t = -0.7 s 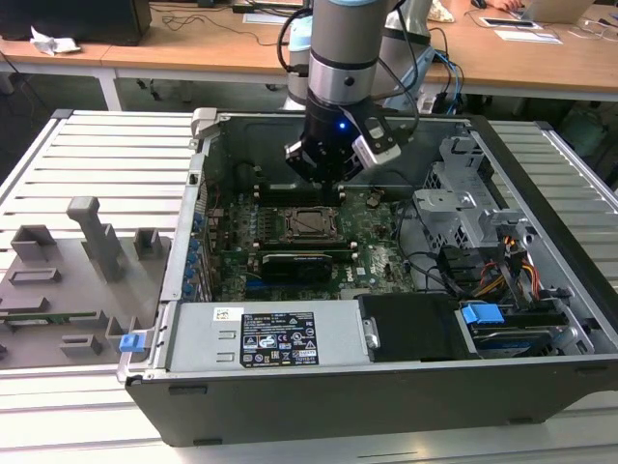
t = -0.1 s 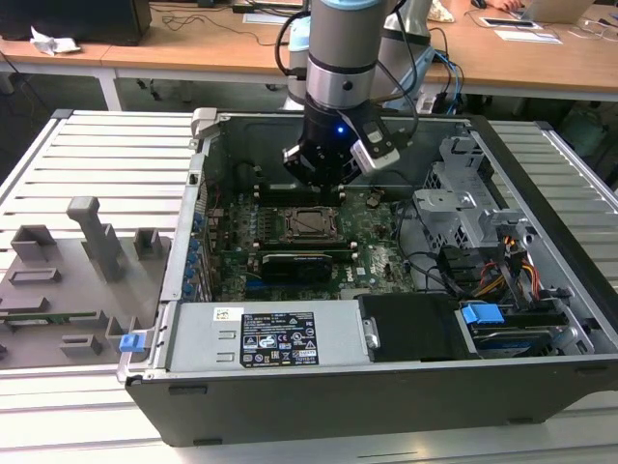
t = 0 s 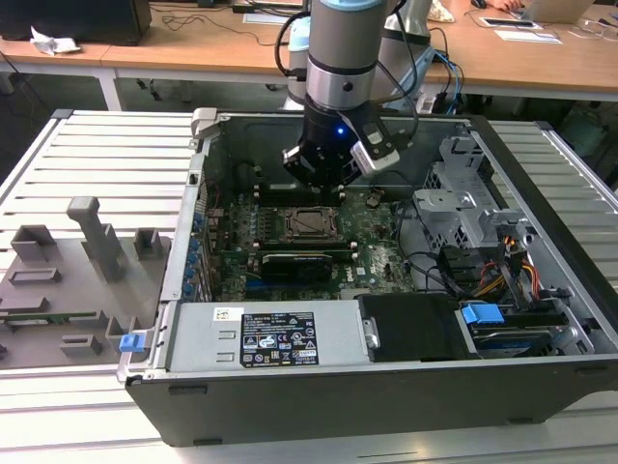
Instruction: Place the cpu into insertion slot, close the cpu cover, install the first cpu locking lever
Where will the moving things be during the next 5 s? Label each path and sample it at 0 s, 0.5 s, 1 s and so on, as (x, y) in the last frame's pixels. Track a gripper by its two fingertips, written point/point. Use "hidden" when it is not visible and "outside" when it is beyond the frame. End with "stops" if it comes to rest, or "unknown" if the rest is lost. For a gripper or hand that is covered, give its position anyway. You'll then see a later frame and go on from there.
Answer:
gripper: (323, 206)/(323, 206) (323, 212)/(323, 212) (323, 221)/(323, 221) (307, 235)/(307, 235) (297, 237)/(296, 237) (295, 238)/(295, 238) (291, 238)/(291, 238) (288, 241)/(288, 241) stops

